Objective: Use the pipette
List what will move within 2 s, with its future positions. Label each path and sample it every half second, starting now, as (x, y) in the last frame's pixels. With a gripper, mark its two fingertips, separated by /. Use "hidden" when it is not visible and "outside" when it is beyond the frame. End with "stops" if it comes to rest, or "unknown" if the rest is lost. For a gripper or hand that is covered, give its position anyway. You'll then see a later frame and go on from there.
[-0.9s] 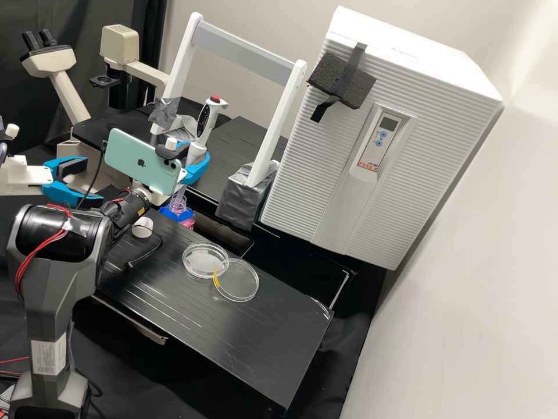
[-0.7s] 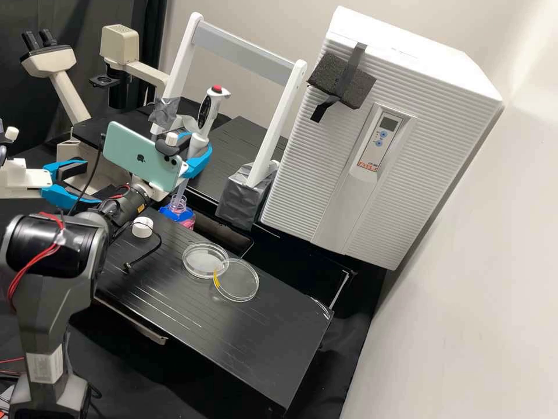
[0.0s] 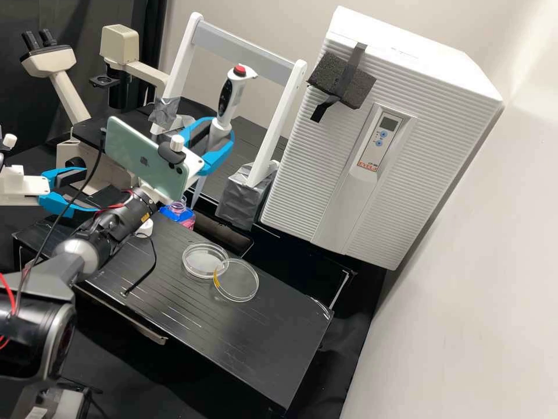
white pipette with red button: (218, 133) (235, 155) (239, 161) (237, 141) (234, 124)
robot's left gripper: (84, 211)/(76, 172) (84, 212)/(79, 173) (84, 217)/(81, 176) (83, 210)/(78, 169) (88, 148)/(79, 108)
robot's right gripper: (229, 136)/(212, 124) (246, 162)/(230, 150) (247, 162)/(231, 150) (249, 161)/(233, 150) (235, 95)/(217, 84)

